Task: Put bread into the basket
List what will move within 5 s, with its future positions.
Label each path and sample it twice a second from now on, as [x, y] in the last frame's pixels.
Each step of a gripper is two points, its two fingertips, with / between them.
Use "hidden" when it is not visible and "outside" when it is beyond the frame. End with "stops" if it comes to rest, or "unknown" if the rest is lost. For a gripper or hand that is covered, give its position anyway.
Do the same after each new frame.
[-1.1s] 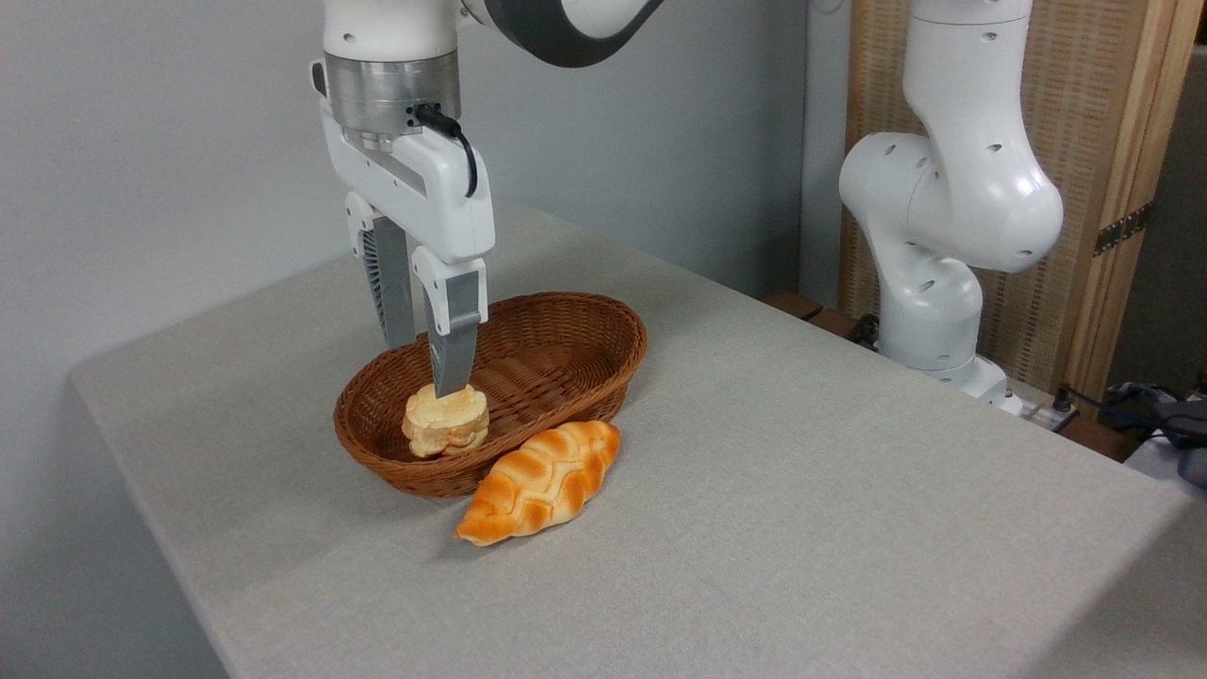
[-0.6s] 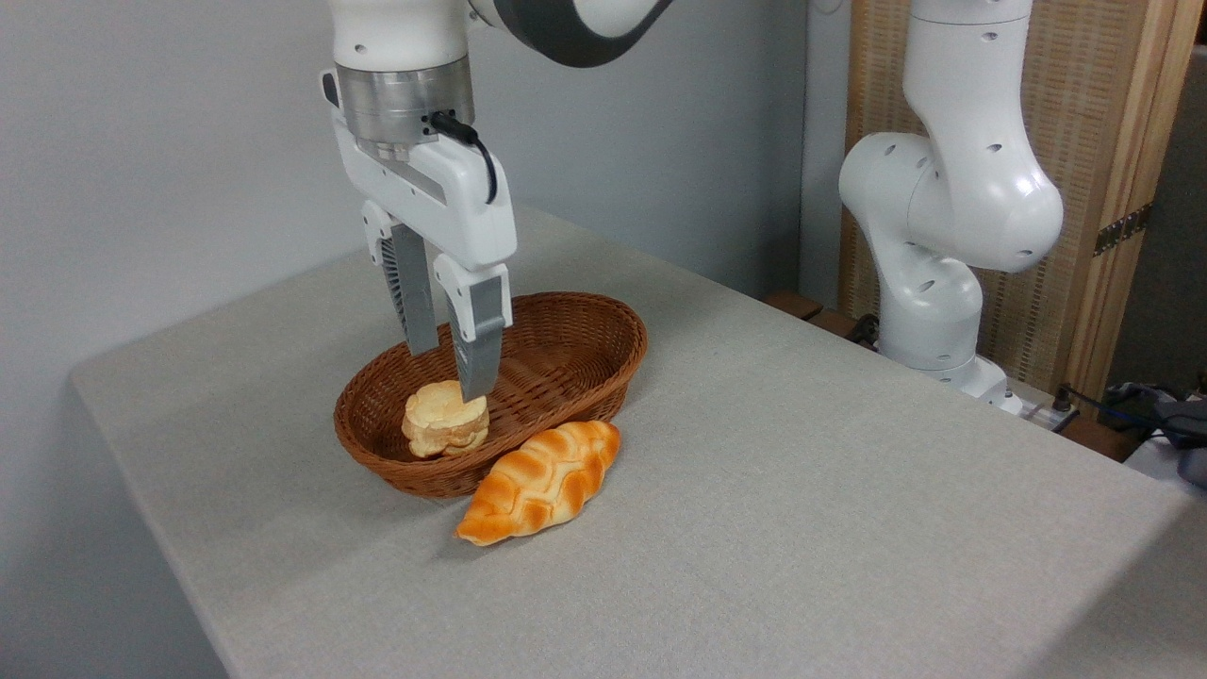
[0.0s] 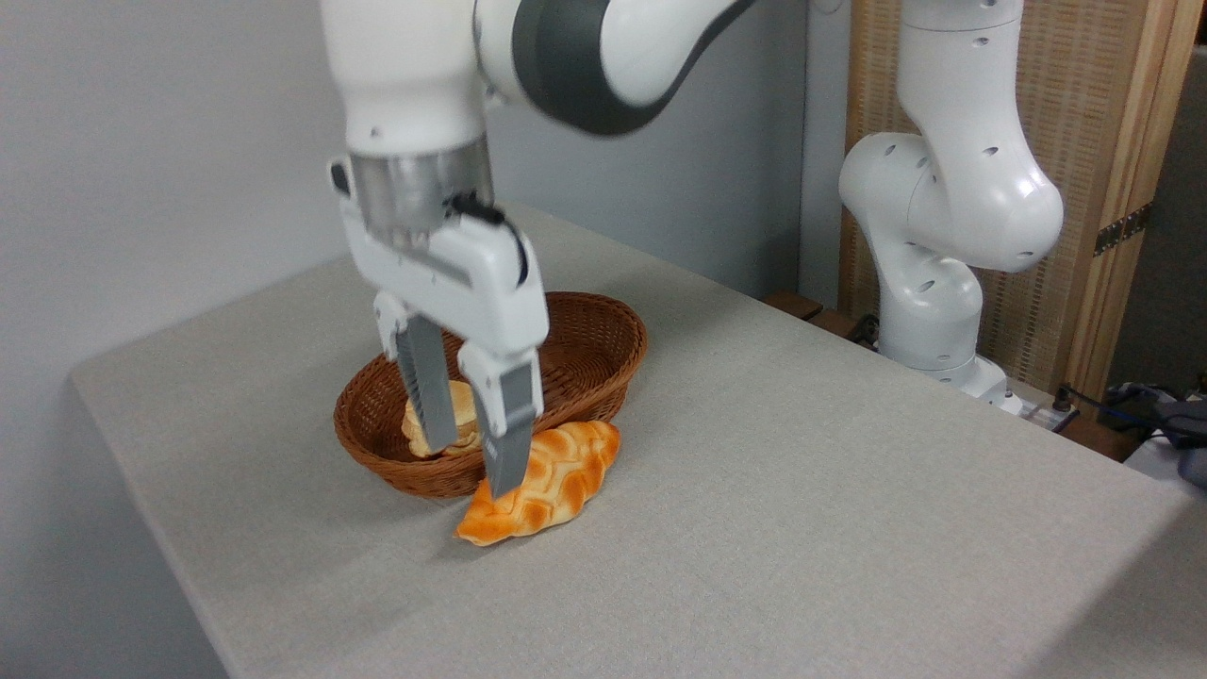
braided orange bread loaf: [541, 483] [541, 483] [541, 483] [541, 483] [541, 483] [541, 483] [540, 485] [528, 489] [501, 483] [478, 451] [462, 408]
robot gripper: [439, 447]/[504, 494] [438, 511]/[494, 564] [438, 521]/[493, 572] [447, 524]/[499, 573] [459, 533]/[499, 571] [467, 540]/[490, 561] [471, 543]/[484, 554] [462, 538]/[474, 545] [436, 509]/[448, 515] [412, 464]/[424, 470] [393, 417]/[405, 422]

